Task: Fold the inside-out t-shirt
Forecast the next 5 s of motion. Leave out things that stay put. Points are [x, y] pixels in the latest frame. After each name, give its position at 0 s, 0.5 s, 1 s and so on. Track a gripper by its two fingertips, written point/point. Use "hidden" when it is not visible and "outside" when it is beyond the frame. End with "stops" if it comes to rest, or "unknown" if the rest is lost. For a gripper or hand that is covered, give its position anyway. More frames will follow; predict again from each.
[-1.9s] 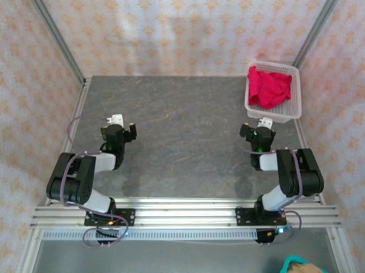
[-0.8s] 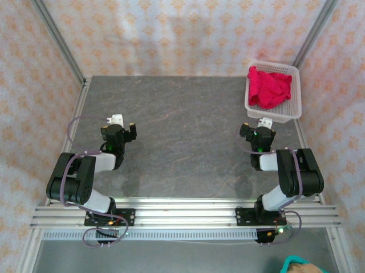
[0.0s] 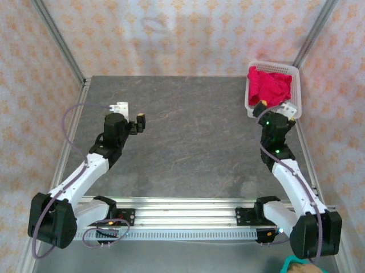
red t-shirt: [269, 88] [269, 88] [269, 88] [269, 88] [263, 80] [248, 68] [211, 103] [175, 138] stops
robot's left gripper: [118, 114]/[140, 115] [105, 132]/[125, 123] [122, 135]/[140, 126] [127, 132]/[144, 124] [127, 133]/[144, 125] [125, 135]/[142, 127] [122, 137]/[138, 129] [128, 143]/[141, 138] [125, 157]/[139, 152] [128, 161]/[138, 157] [124, 154]/[125, 154]
robot's right gripper: [265, 104]/[285, 115] [261, 78]/[275, 92] [251, 86]/[257, 97] [257, 85]/[257, 85] [261, 48]/[262, 48] [248, 8]/[249, 8] [195, 57]/[195, 57] [193, 93]/[209, 98] [201, 152]/[214, 155] [199, 157]/[211, 160] [208, 156]/[208, 156]

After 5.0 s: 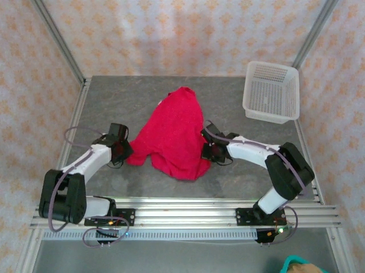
red t-shirt: [174, 136] [166, 131] [158, 125] [167, 131] [179, 139] [180, 140] [180, 140] [177, 131] [172, 109] [166, 96] [161, 99]
robot's left gripper: [125, 155]/[125, 154] [95, 106]/[95, 106] [58, 87]/[59, 86] [80, 77]/[80, 77] [117, 100]/[132, 95] [112, 120]/[124, 114] [120, 111]/[130, 106] [123, 112]/[124, 111] [105, 84]/[106, 83] [96, 80]/[96, 79] [100, 93]/[100, 92]
robot's right gripper: [208, 156]/[208, 157] [229, 106]/[229, 106] [237, 87]/[237, 87] [228, 85]/[228, 85] [216, 98]/[228, 103] [218, 111]/[228, 114] [220, 117]/[220, 117] [222, 109]/[222, 109] [232, 84]/[232, 84] [227, 89]/[228, 89] [223, 93]/[223, 93]

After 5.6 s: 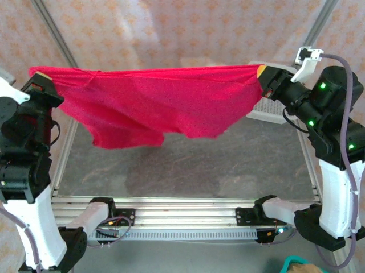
red t-shirt: [155, 101] [162, 128] [160, 144] [161, 143] [166, 136] [168, 133] [170, 131] [171, 129] [169, 130] stops
robot's left gripper: [40, 74]/[40, 73] [87, 53]/[88, 52] [114, 95]/[133, 89] [107, 139]/[126, 130] [116, 132]/[131, 122] [147, 104]/[164, 99] [110, 109]/[126, 98] [117, 113]/[129, 102] [120, 103]/[131, 94] [114, 119]/[126, 109] [120, 123]/[131, 113]
robot's right gripper: [259, 67]/[260, 68] [231, 76]/[231, 77] [210, 94]/[222, 98] [194, 122]/[201, 124] [208, 123]/[214, 126] [197, 151]/[204, 151] [191, 117]/[196, 118] [198, 141]/[203, 142] [204, 143]/[210, 144] [190, 161]/[196, 161] [192, 171]/[199, 171]

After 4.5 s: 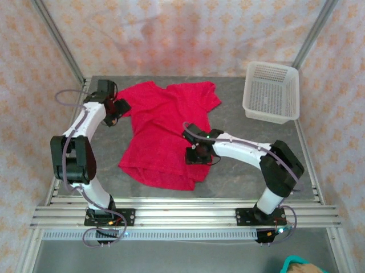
red t-shirt: [168, 131] [168, 131] [168, 131] [168, 132] [167, 132] [167, 131] [168, 129] [170, 125] stops
robot's left gripper: [114, 120]/[126, 109] [120, 122]/[132, 113] [123, 107]/[132, 98] [116, 101]/[124, 92] [116, 105]/[127, 96] [115, 148]/[128, 141] [121, 169]/[132, 163] [126, 159]/[126, 158] [128, 172]/[133, 169] [132, 143]/[141, 138] [138, 147]/[145, 142]
robot's right gripper: [189, 161]/[196, 161] [192, 171]/[199, 171] [199, 171]/[199, 171] [217, 177]/[217, 177] [207, 167]/[217, 168] [186, 120]/[193, 122] [179, 116]/[186, 118] [188, 104]/[194, 107] [196, 99]/[202, 102] [198, 123]/[207, 124] [191, 160]/[200, 159]

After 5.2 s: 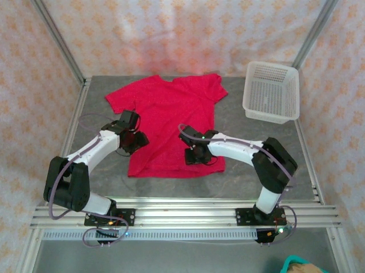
robot's left gripper: [138, 148]/[145, 143] [138, 147]/[145, 143] [138, 147]/[145, 143] [138, 147]/[145, 143] [138, 147]/[145, 143] [138, 147]/[145, 143] [142, 147]/[150, 144] [169, 148]/[181, 154] [175, 157]/[182, 168] [179, 159]/[184, 170] [185, 160]/[185, 160]
robot's right gripper: [190, 161]/[198, 160] [195, 163]/[196, 163] [199, 163]/[208, 162] [208, 167]/[222, 166] [215, 166]/[225, 166] [218, 167]/[222, 167] [218, 164]/[218, 164] [218, 155]/[219, 155] [220, 160]/[220, 160] stops

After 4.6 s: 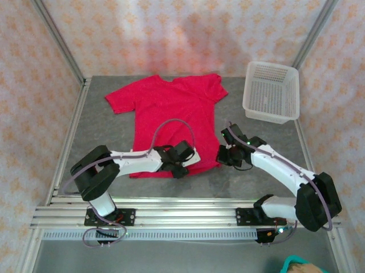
red t-shirt: [171, 123] [171, 123] [173, 122] [174, 122] [176, 120] [180, 118] [182, 119] [182, 119] [180, 115] [175, 108] [171, 103]
robot's left gripper: [180, 160]/[184, 170] [185, 159]/[186, 159] [198, 140]/[198, 140] [194, 140]/[195, 140] [201, 125]/[202, 125] [213, 124]/[214, 124] [218, 109]/[218, 109] [218, 109]/[218, 109] [217, 107]/[217, 107] [225, 95]/[226, 95] [223, 91]/[223, 91]
robot's right gripper: [220, 160]/[221, 160] [221, 160]/[221, 160] [226, 152]/[235, 156] [210, 161]/[214, 164] [198, 145]/[199, 146] [242, 125]/[242, 125] [220, 147]/[221, 147] [212, 157]/[212, 157] [201, 131]/[203, 132] [186, 114]/[194, 121] [170, 103]/[184, 112]

